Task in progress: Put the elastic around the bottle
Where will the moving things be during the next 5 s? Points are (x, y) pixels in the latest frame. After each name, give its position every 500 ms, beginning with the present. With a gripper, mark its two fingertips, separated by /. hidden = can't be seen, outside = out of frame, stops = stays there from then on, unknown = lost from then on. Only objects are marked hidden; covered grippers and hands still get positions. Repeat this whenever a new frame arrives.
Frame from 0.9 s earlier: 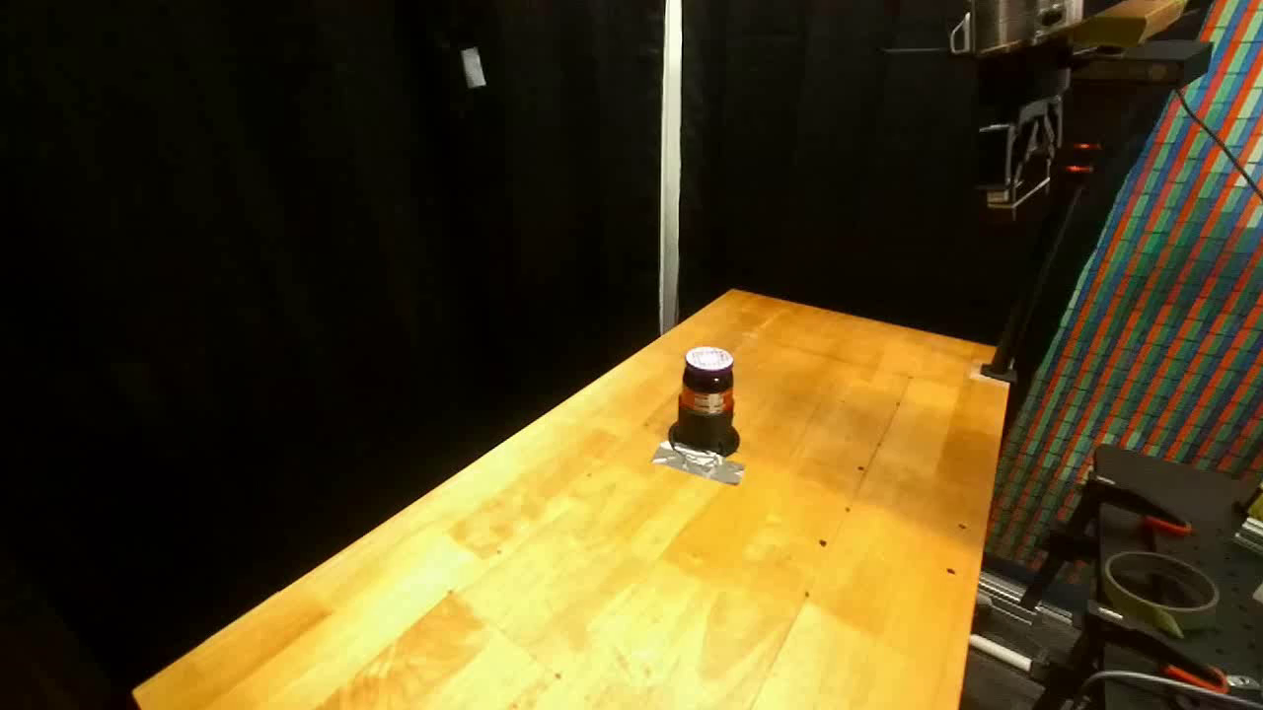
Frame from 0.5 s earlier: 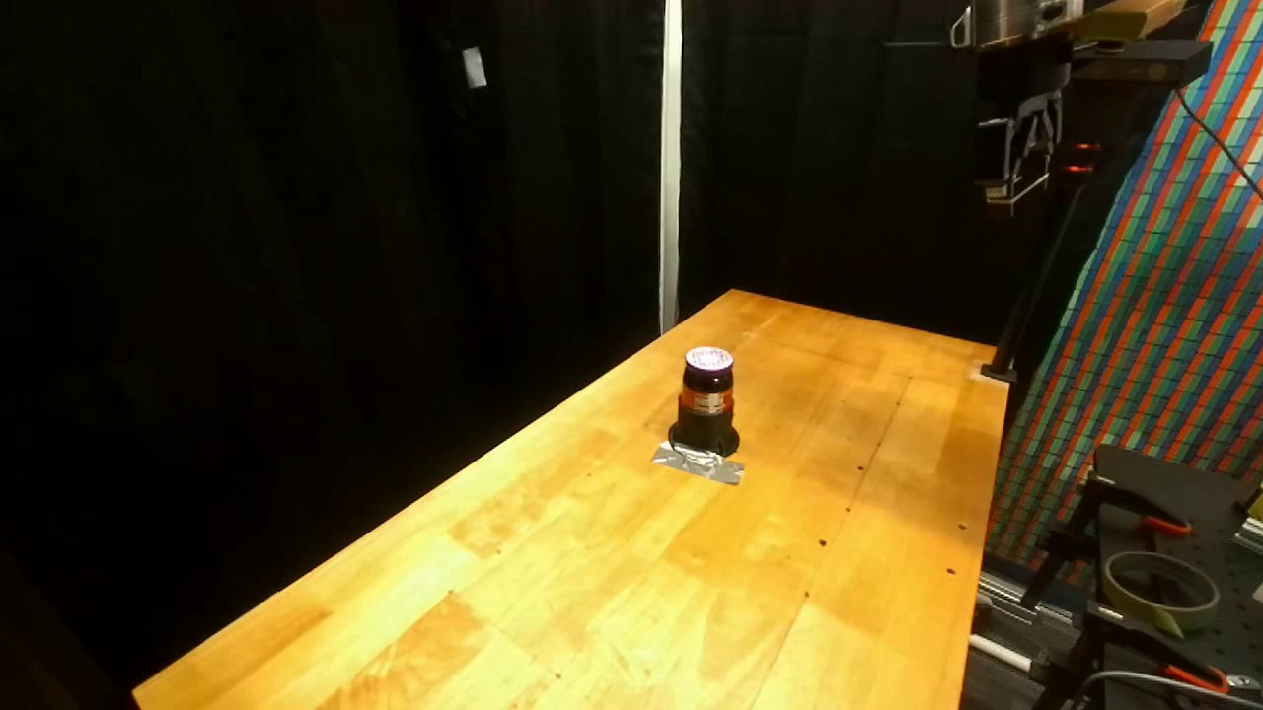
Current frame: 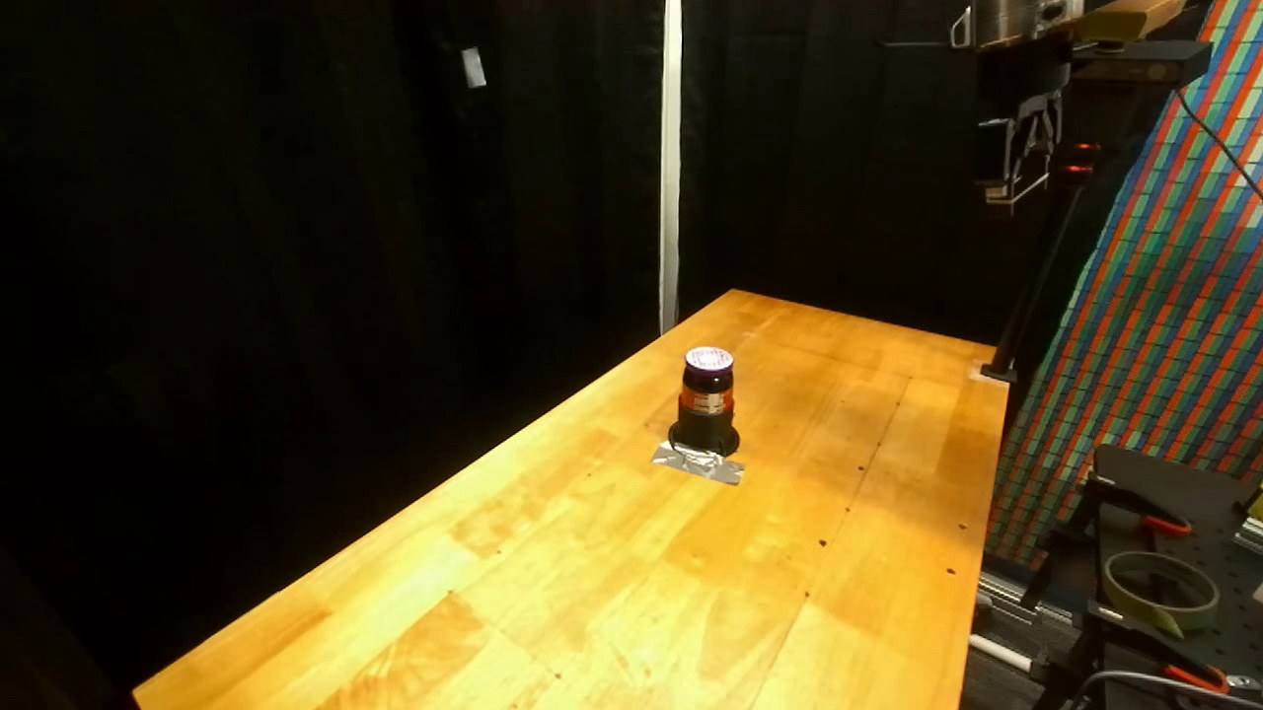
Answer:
thin rubber band: (1018, 185) (1018, 185) (1014, 186) (980, 189) (895, 201) (785, 236) (704, 288) (684, 337) (697, 357) stops
gripper: (1033, 189)/(1002, 215) (1033, 189)/(1002, 215) (1033, 189)/(1002, 215) (1012, 185)/(984, 214) (918, 192)/(888, 224) (809, 233)/(778, 260) (724, 291)/(688, 313) (707, 339)/(671, 362) (723, 358)/(687, 381) (730, 364)/(693, 387) (717, 357)/(677, 378)

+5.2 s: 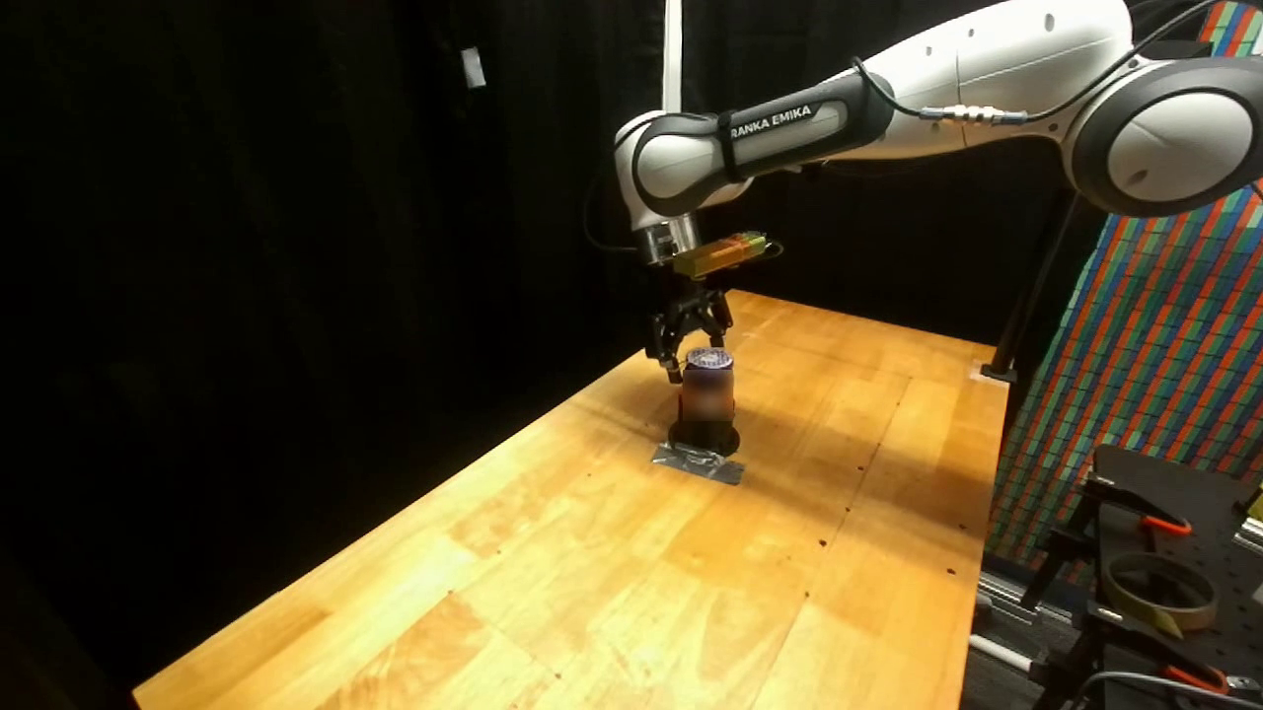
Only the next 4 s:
thin rubber band: (695, 363) (711, 357) (719, 373) (729, 379) (739, 388) (718, 386) (711, 381) stops
gripper: (721, 359)/(681, 381) (737, 356)/(697, 378) (748, 374)/(707, 395) (760, 381)/(717, 399) (785, 398)/(751, 412) (753, 396)/(743, 398) (744, 362)/(740, 363) stops

